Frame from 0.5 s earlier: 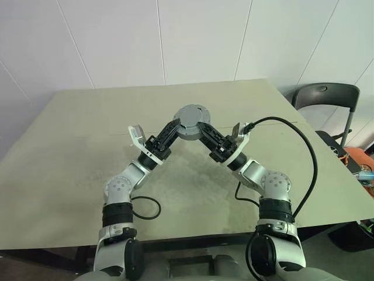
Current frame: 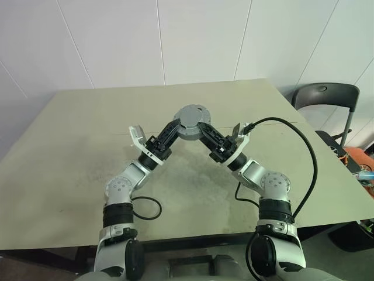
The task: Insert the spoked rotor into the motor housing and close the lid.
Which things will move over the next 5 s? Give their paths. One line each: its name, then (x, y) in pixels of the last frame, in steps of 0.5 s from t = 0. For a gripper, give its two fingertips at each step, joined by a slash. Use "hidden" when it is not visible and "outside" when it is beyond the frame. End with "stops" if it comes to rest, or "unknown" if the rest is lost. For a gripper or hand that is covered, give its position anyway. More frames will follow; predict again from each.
grey round motor housing with lid: (192, 122) (195, 124) (197, 127) (200, 130) (201, 131) (201, 132) (200, 133) (202, 134) (203, 134) stops
left gripper: (180, 119)/(180, 126) (182, 122)/(182, 129) (184, 125)/(183, 132) (185, 127)/(185, 135) (186, 128)/(185, 135) (186, 129)/(186, 136) (186, 131)/(185, 138) (189, 131)/(187, 138) (190, 132)/(188, 139) stops
right gripper: (198, 122)/(196, 132) (196, 122)/(195, 134) (193, 122)/(193, 135) (191, 123)/(192, 136) (191, 124)/(192, 137) (191, 126)/(193, 138) (191, 128)/(193, 139) (192, 128)/(194, 140) (193, 127)/(195, 139) (195, 126)/(196, 138) (198, 124)/(197, 138)

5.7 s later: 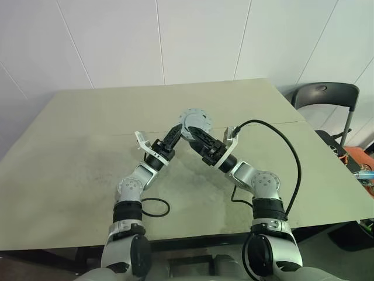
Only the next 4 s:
grey round motor housing with lid: (195, 125) (146, 122) (118, 132) (108, 141) (101, 146) (95, 150) (105, 145) stops
left gripper: (182, 124)/(182, 130) (135, 124)/(137, 130) (109, 133)/(112, 138) (99, 139)/(104, 145) (92, 141)/(99, 149) (87, 145)/(98, 151) (113, 128)/(133, 133) (115, 138)/(136, 147) (117, 146)/(138, 158)
right gripper: (189, 127)/(188, 140) (186, 128)/(185, 138) (186, 127)/(185, 138) (186, 127)/(185, 138) (186, 128)/(185, 138) (190, 129)/(192, 137) (205, 132)/(216, 129) (187, 141)/(197, 133) (173, 148)/(183, 136)

